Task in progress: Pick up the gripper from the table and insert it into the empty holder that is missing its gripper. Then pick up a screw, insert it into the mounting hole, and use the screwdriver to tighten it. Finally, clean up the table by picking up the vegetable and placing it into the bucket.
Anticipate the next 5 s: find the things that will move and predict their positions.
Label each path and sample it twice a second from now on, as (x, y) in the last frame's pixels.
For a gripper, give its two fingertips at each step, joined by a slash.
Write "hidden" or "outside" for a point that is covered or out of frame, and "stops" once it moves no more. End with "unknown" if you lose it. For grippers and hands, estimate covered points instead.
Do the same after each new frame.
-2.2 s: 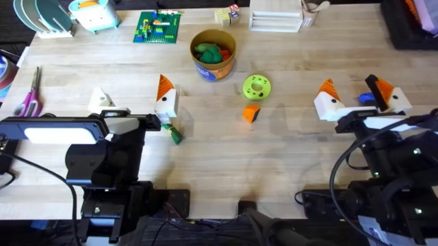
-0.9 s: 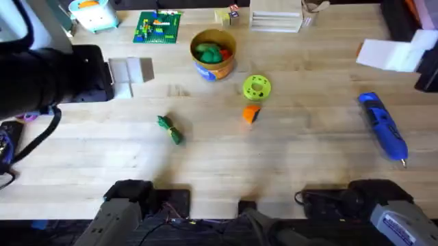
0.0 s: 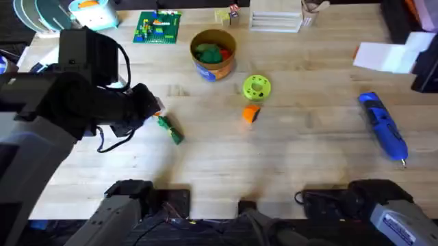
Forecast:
left gripper: (140, 103)/(157, 115) (159, 89)/(184, 89) (177, 76)/(211, 62) (186, 71)/(228, 57) (182, 76)/(231, 83) (177, 82)/(234, 110) (180, 87)/(235, 118) stops
right gripper: (354, 53)/(385, 48) (354, 53)/(385, 48) (354, 53)/(385, 48) (354, 53)/(385, 48) (354, 53)/(385, 48) (354, 53)/(385, 48) (354, 53)/(385, 48) (354, 53)/(385, 48) (342, 58)/(373, 51) (322, 66)/(352, 56) (252, 111)/(270, 98)

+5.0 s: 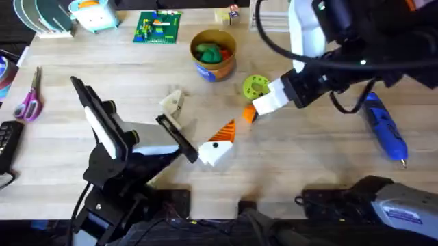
orange gripper finger: (251, 113) hidden hidden (259, 93) (250, 59) (204, 95) (194, 101) (189, 101) (183, 99) stops
left gripper: (181, 89)/(235, 119) (181, 89)/(235, 119) (181, 89)/(235, 119) (181, 89)/(235, 119) (181, 89)/(235, 119) (181, 89)/(235, 119) (180, 89)/(234, 119) (176, 88)/(232, 116) stops
right gripper: (252, 111)/(270, 98) (250, 114)/(262, 105) (250, 113)/(256, 108) (259, 92)/(265, 92) (255, 55)/(257, 59) (209, 87)/(215, 95) (201, 93)/(207, 101) (195, 93)/(201, 101) (185, 91)/(192, 99) stops

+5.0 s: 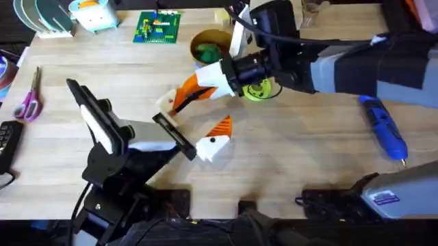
orange gripper finger: (184, 98) (182, 98) (181, 98) (180, 98) (181, 99) (184, 101) (189, 103) (194, 105) stops
left gripper: (174, 89)/(230, 114) (173, 88)/(229, 112) (172, 88)/(228, 111) (171, 88)/(228, 110) (172, 89)/(229, 112) (191, 91)/(231, 115) (207, 95)/(235, 121) (213, 97)/(239, 127) (216, 99)/(241, 130) stops
right gripper: (182, 90)/(190, 98) (178, 90)/(186, 98) (174, 91)/(182, 99) (173, 91)/(180, 100) (175, 91)/(182, 101) (178, 89)/(189, 99) (185, 81)/(200, 92) (195, 69)/(212, 81) (222, 74)/(237, 80) (252, 89)/(263, 85) (254, 100)/(263, 91)

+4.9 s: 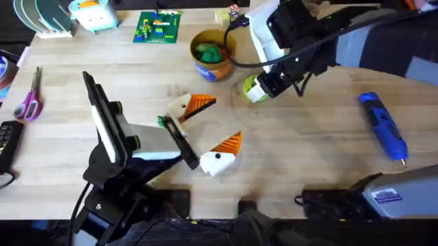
right gripper: (253, 99)/(262, 91) (257, 99)/(264, 91) (258, 98)/(264, 91) (255, 99)/(263, 91) (256, 96)/(262, 91) (257, 88)/(260, 86) (237, 73)/(240, 72) (204, 71)/(208, 71) (194, 85)/(198, 84) (185, 98)/(188, 97) (183, 102)/(189, 97)

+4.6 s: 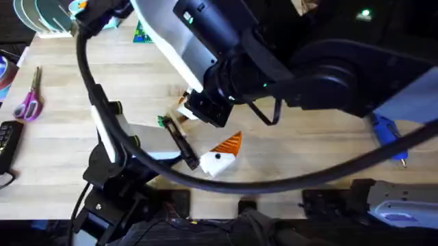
orange gripper finger: (196, 106) (196, 106) (196, 106) (196, 106) (198, 108) (205, 116) (209, 120) stops
small black screw: hidden hidden hidden (183, 105) (185, 107) (191, 116) (195, 122) stops
left gripper: (216, 99)/(241, 131) (216, 99)/(241, 131) (216, 99)/(241, 131) (216, 99)/(241, 131) (217, 102)/(239, 128) (223, 109)/(232, 120) (227, 113)/(228, 115) stops
right gripper: (183, 101)/(186, 99) (183, 103)/(190, 96) (183, 104)/(193, 94) (183, 105)/(196, 91) (268, 98)/(299, 65) (300, 112)/(331, 78) (313, 102)/(340, 84) (343, 95)/(368, 85) (365, 104)/(396, 94) (361, 115)/(396, 102) (357, 117)/(388, 105)

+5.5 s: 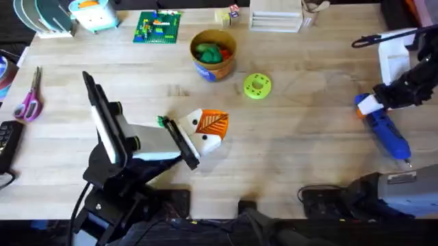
blue electric screwdriver: (384, 128) (383, 125) (394, 106) (388, 61) (320, 37) (262, 38) (228, 43) (194, 49) (187, 56) (188, 60) (185, 59)
right gripper: (359, 115)/(382, 106) (363, 109)/(385, 103) (379, 88)/(402, 85) (387, 32)/(408, 38) (321, 4)/(339, 16) (255, 10)/(270, 13) (214, 21)/(228, 11) (172, 33)/(186, 8) (165, 46)/(179, 20) (167, 53)/(181, 26) (164, 52)/(179, 26)

